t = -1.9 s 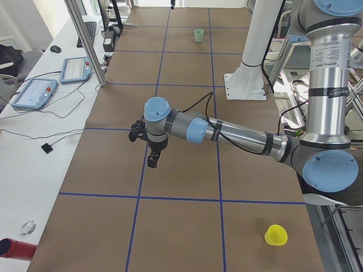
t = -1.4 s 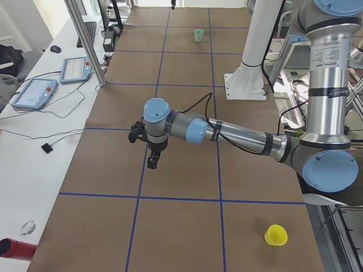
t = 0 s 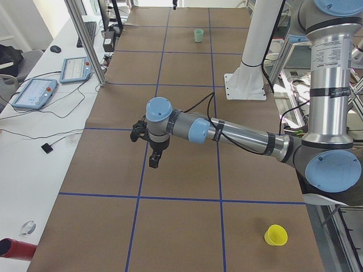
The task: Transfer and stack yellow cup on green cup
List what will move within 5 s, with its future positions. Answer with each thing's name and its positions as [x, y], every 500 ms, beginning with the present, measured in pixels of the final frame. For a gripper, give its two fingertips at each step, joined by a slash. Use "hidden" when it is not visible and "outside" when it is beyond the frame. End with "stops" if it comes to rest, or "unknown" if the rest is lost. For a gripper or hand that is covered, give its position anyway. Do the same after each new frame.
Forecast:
robot's left gripper: [156, 166]/[164, 149] [157, 166]/[165, 149] [160, 169]/[165, 151] [171, 174]/[165, 157] [177, 185]/[166, 171] [184, 193]/[169, 184] [202, 208]/[183, 205] [227, 215]/[206, 219] [248, 206]/[230, 213] [263, 208]/[246, 216] [271, 219]/[255, 229]
robot's right gripper: [174, 11]/[175, 9] [173, 11]/[174, 8] [173, 10]/[174, 7] [173, 10]/[174, 7] [173, 12]/[173, 9] [173, 14]/[173, 11] [173, 16]/[173, 13] [174, 19]/[174, 16] [174, 21]/[174, 17] stops

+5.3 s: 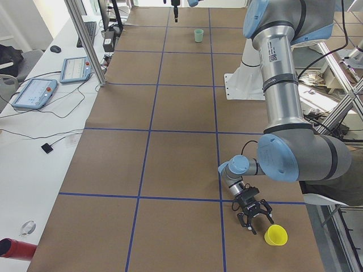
yellow cup: [276, 235] [276, 235] [276, 236] [278, 237] [279, 238] [279, 248] [279, 262] [278, 270] hidden hidden hidden
robot's left gripper: [272, 224]/[256, 234] [275, 226]/[260, 237] [278, 230]/[263, 241] [281, 230]/[266, 243] [283, 232]/[269, 244] [286, 242]/[275, 252] [289, 267]/outside outside outside outside outside

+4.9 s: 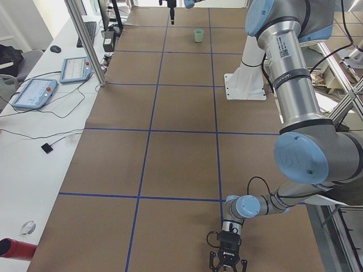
yellow cup: hidden hidden hidden [192, 256] [157, 227] [125, 195] [121, 151] [126, 115] [140, 89] [152, 74] [162, 66]
robot's left gripper: outside outside outside [184, 260]/[168, 256] [158, 241]/[145, 234] [130, 206]/[123, 197] [118, 161]/[117, 152] [127, 119]/[129, 110] [143, 91]/[146, 83] [154, 75]/[159, 69] [163, 69]/[170, 65]
robot's right gripper: [172, 26]/[172, 23] [172, 26]/[173, 24] [173, 26]/[173, 24] [173, 26]/[173, 24] [172, 26]/[172, 24] [171, 26]/[172, 24] [170, 26]/[171, 24] [168, 26]/[169, 24] [164, 29]/[165, 27] [158, 37]/[159, 34] [159, 45]/[159, 42]

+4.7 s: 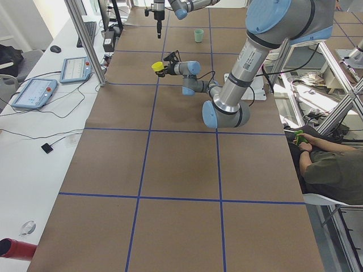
yellow cup: [158, 67] [166, 65] [171, 64] [173, 63] [175, 63] [176, 63] [176, 62] [177, 61] [177, 60] [179, 59] [179, 47]
robot's left gripper: [159, 72]/[165, 67] [166, 68]/[174, 63] [169, 69]/[177, 65] [171, 68]/[178, 64] [171, 67]/[179, 64] [173, 67]/[181, 64] [173, 65]/[181, 63] [173, 65]/[181, 62] [174, 65]/[182, 62] [173, 65]/[184, 61] [174, 65]/[185, 60]
robot's right gripper: [158, 41]/[159, 38] [161, 48]/[160, 45] [165, 53]/[164, 50] [169, 56]/[168, 54] [174, 60]/[172, 57] [175, 60]/[174, 58] [176, 60]/[175, 59] [175, 60]/[175, 60] [175, 60]/[175, 59] [176, 59]/[176, 59] [175, 52]/[175, 52]

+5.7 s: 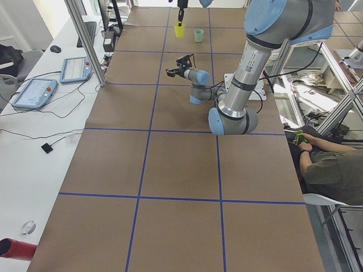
yellow cup: [179, 31] [185, 28] [191, 26] [197, 24] [197, 25] [198, 26] [198, 27] [198, 30] [198, 32] stops
robot's left gripper: [167, 70]/[177, 65] [157, 77]/[166, 71] [146, 84]/[154, 77] [145, 85]/[153, 77] [145, 85]/[153, 77] [145, 84]/[153, 77] [145, 84]/[153, 77] [145, 84]/[153, 76] [141, 90]/[147, 80] [126, 106]/[131, 97] [127, 126]/[135, 118]
robot's right gripper: [178, 28]/[178, 28] [189, 22]/[190, 21] [194, 21]/[194, 20] [197, 21]/[197, 21] [198, 23]/[198, 23] [198, 24]/[198, 24] [198, 24]/[198, 24] [196, 26]/[197, 23] [182, 26]/[185, 21] [167, 23]/[170, 18] [162, 19]/[163, 13]

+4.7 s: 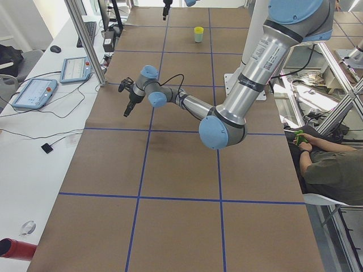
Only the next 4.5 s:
robot's left gripper: [126, 118]/[132, 109] [132, 138]/[141, 128] [148, 158]/[155, 143] [151, 168]/[158, 153] stops
robot's right gripper: [163, 21]/[165, 16] [162, 17]/[163, 12] [162, 14]/[163, 9] [163, 14]/[164, 9] [165, 14]/[166, 10] stops

